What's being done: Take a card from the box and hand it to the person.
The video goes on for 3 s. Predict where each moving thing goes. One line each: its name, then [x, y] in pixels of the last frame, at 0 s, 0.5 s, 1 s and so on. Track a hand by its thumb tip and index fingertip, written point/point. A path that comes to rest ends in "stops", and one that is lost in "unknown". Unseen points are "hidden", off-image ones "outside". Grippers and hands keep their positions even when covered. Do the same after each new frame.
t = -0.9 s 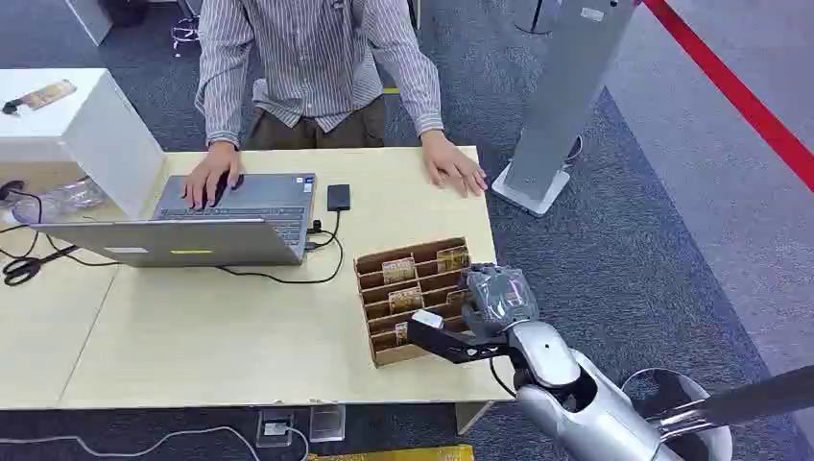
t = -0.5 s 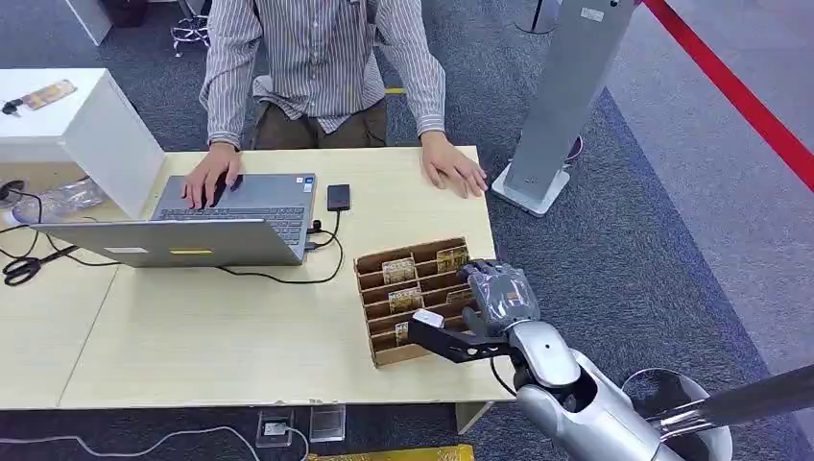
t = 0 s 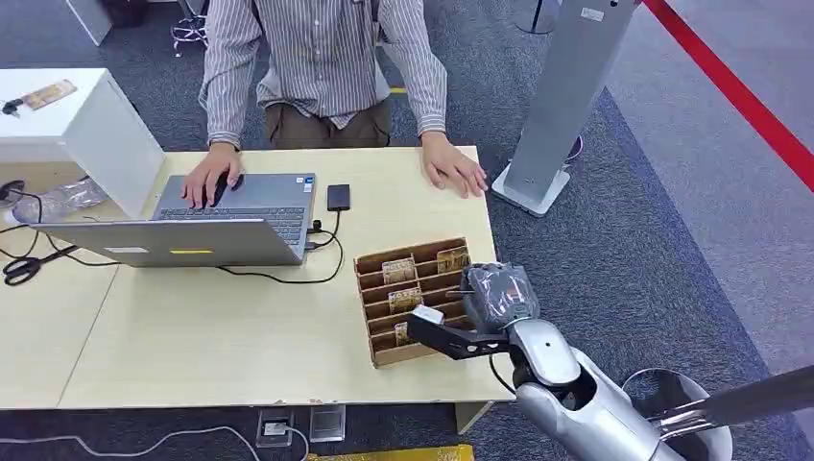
yellow printed card: [460, 299] [460, 298] [452, 271] [449, 201] [462, 159] [258, 107] [82, 86]
five-fingered robot hand: [466, 301]/[464, 288] [466, 299]/[464, 288] [463, 274]/[461, 261] [472, 204]/[470, 193] [485, 165]/[485, 153] [494, 171]/[499, 113] [473, 223]/[499, 150]
human hand on the right: [440, 186]/[464, 197] [440, 186]/[464, 197] [441, 186]/[465, 196] [448, 180]/[469, 185] [459, 150]/[471, 166] [265, 99]/[273, 114] [118, 73]/[103, 69]

